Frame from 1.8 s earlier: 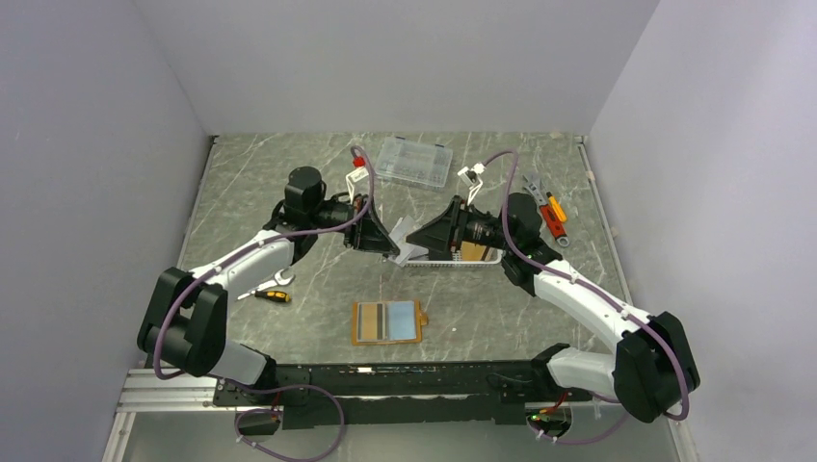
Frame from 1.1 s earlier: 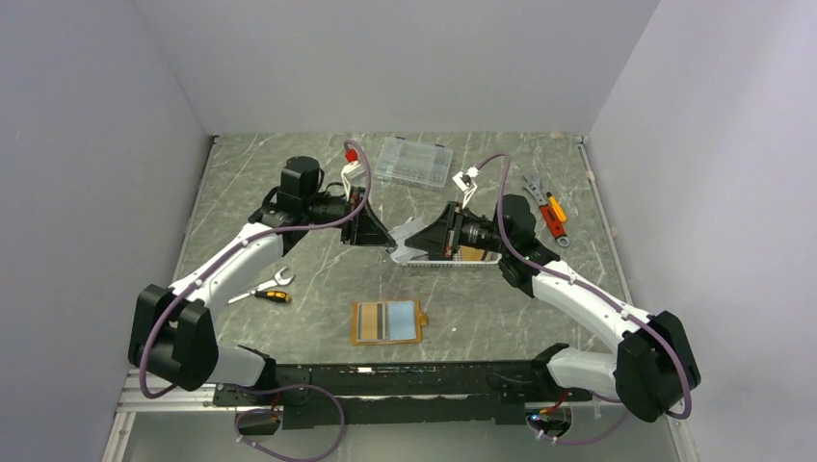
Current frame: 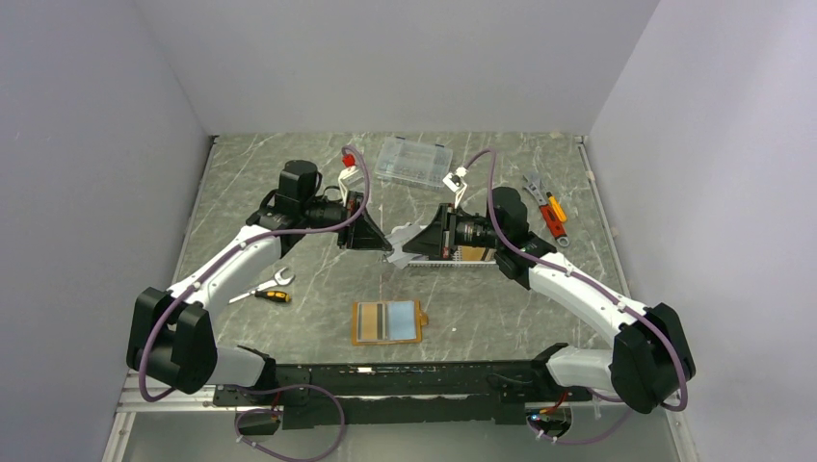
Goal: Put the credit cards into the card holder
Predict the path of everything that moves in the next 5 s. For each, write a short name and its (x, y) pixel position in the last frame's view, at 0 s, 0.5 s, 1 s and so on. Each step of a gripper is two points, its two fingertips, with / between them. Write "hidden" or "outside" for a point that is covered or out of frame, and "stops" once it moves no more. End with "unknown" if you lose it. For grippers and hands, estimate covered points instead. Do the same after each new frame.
silver credit card: (405, 240) (402, 235) (400, 229) (398, 226) (398, 226) (395, 224) (388, 221) (388, 224) (389, 226) (389, 227) (385, 221)
silver card with black stripe: (406, 246) (407, 245) (408, 243) (408, 242) (408, 242) (408, 239) (410, 229) (412, 233) (413, 241) stops
robot's left gripper: (390, 245)/(390, 245) (388, 245)/(388, 245) (383, 238)/(383, 238) (382, 233)/(382, 233) (382, 232)/(382, 232) (379, 232)/(379, 232) (374, 228)/(374, 228) (373, 231)/(373, 231) (374, 235)/(374, 235) (374, 235)/(374, 235) (369, 226)/(369, 226)
robot's right gripper: (404, 247)/(405, 247) (404, 248)/(405, 248) (402, 250)/(405, 249) (395, 251)/(397, 250) (396, 242)/(396, 241) (399, 246)/(399, 246) (408, 243)/(408, 243) (411, 243)/(411, 243) (412, 249)/(413, 250) (413, 250)/(424, 253) (404, 242)/(418, 237)

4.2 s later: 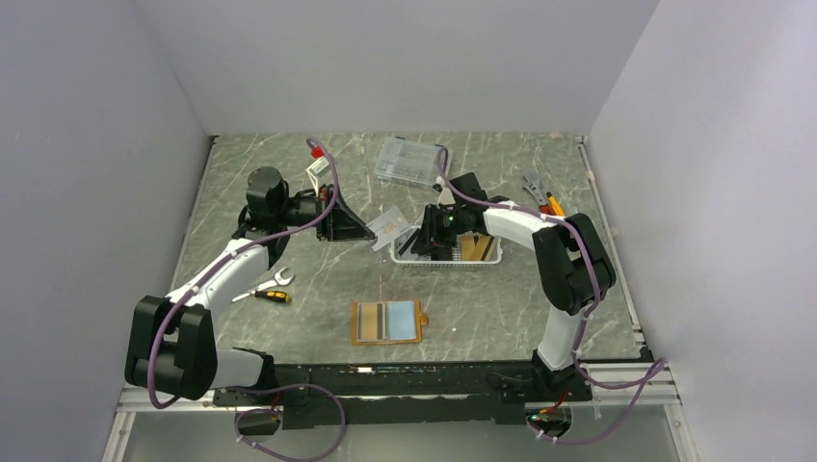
silver credit card: (389, 227) (389, 227) (381, 216) (378, 218) (379, 222) (408, 283) (429, 306) (429, 315) (426, 317) (419, 319) (414, 321)
robot's left gripper: (374, 235)/(374, 235) (374, 234)/(374, 234) (367, 224)/(367, 224) (366, 226)/(366, 226) (366, 228)/(366, 228) (373, 226)/(373, 230) (372, 311)/(371, 316) (365, 317)/(365, 321) (366, 317)/(366, 320) (366, 317)/(365, 320) (371, 309)/(370, 311)
robot's right gripper: (412, 251)/(418, 253) (414, 235)/(429, 238) (392, 250)/(403, 243) (376, 218)/(381, 214) (377, 221)/(377, 221) (407, 281)/(407, 281) (425, 307)/(425, 307) (425, 312)/(425, 312) (422, 313)/(422, 313) (416, 313)/(417, 313) (412, 313)/(412, 313)

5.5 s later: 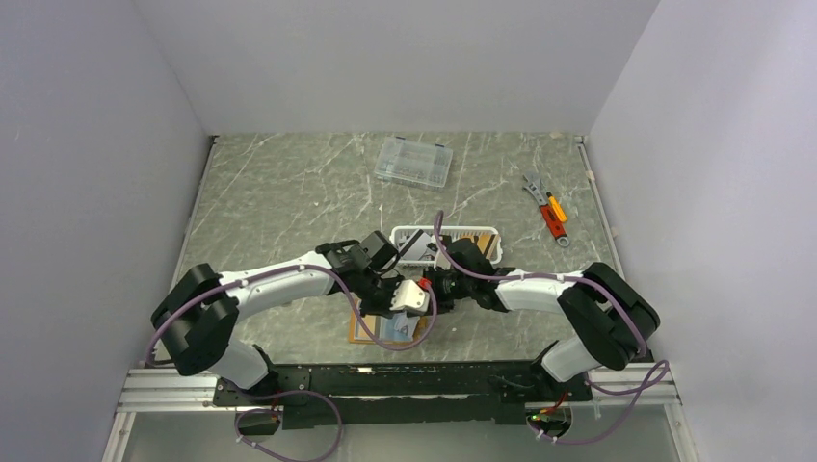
silver credit card: (405, 325) (402, 327) (398, 327) (392, 324) (385, 322) (386, 324) hidden hidden hidden hidden hidden
robot's left gripper: (393, 315)/(392, 317) (394, 320)/(394, 321) (385, 316)/(385, 316) (380, 314)/(380, 314) (363, 303)/(363, 303) (356, 315)/(356, 315) (356, 314)/(356, 314) (357, 319)/(357, 319) (355, 328)/(355, 328) stops
robot's right gripper: (407, 314)/(408, 314) (407, 315)/(407, 315) (411, 315)/(411, 315) (402, 307)/(402, 307) (386, 308)/(386, 308) (391, 309)/(391, 309) (391, 310)/(391, 310) (395, 317)/(395, 317) stops

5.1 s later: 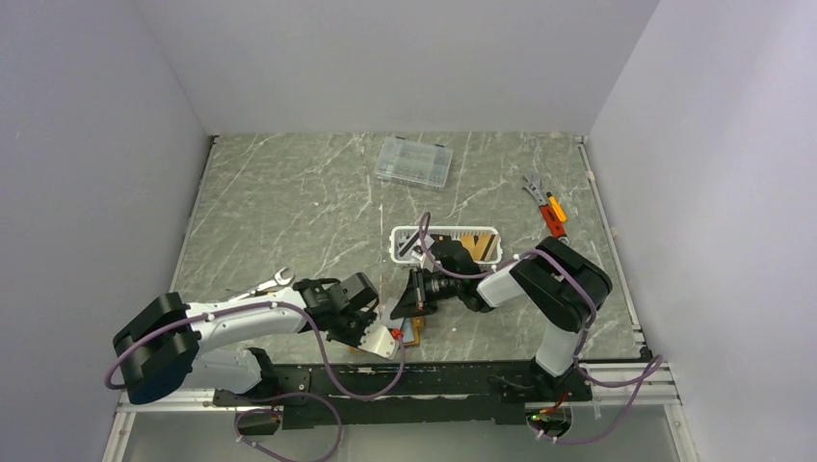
robot's right gripper: (390, 316)/(391, 316) (387, 327)/(387, 327) (384, 328)/(384, 328) (389, 332)/(394, 333) (392, 333)/(399, 335) (393, 327)/(401, 330) (398, 326)/(406, 329) (395, 322)/(400, 324) stops

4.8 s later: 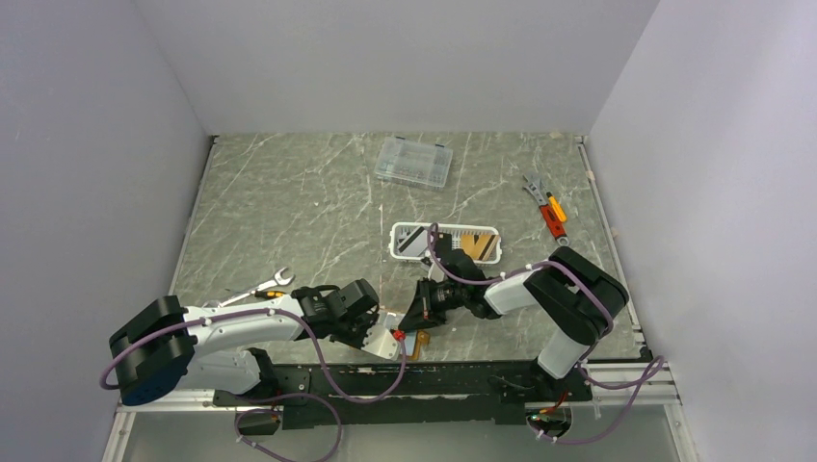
robot's right gripper: (399, 328)/(399, 328) (394, 328)/(394, 329) (391, 325)/(391, 325) (383, 324)/(384, 324) (391, 318)/(400, 320) (392, 327)/(392, 327) (386, 326)/(386, 326) (402, 298)/(420, 301) (416, 336)/(433, 343) (404, 334)/(416, 340) (400, 328)/(401, 328)

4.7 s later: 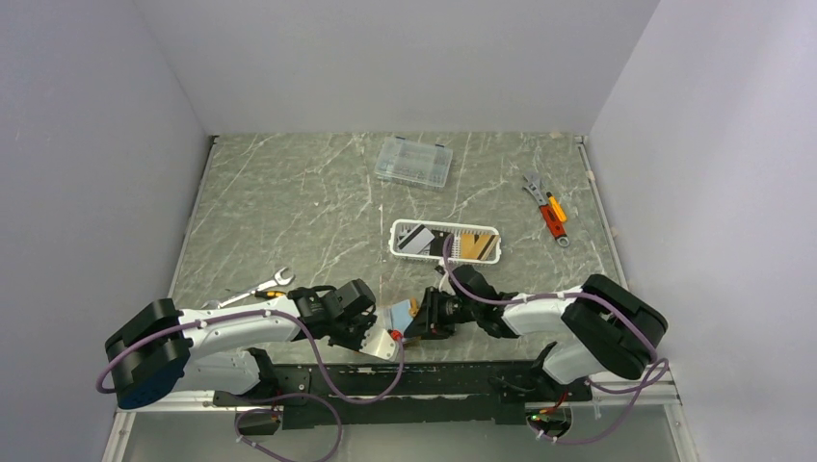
silver credit card: hidden (374, 323) (367, 306) (357, 289) hidden hidden hidden hidden hidden hidden hidden
orange card holder: (386, 325) (383, 315) (375, 301) (364, 283) (367, 283) (373, 290) (386, 307) (398, 323) stops
robot's left gripper: (358, 336)/(358, 336) (349, 293)/(349, 293) (344, 273)/(344, 273) (356, 284)/(356, 284) (353, 300)/(353, 300) (364, 301)/(364, 301) (373, 313)/(373, 313) (381, 317)/(381, 317) (381, 317)/(381, 317) (381, 318)/(381, 318) (389, 322)/(389, 322)
robot's right gripper: (404, 334)/(409, 336) (402, 325)/(402, 325) (393, 311)/(393, 310) (392, 292)/(393, 292) (389, 292)/(390, 291) (373, 305)/(373, 305) (391, 334)/(392, 334) (391, 328)/(417, 326) (404, 320)/(435, 316) (412, 315)/(427, 312) (421, 313)/(433, 311)

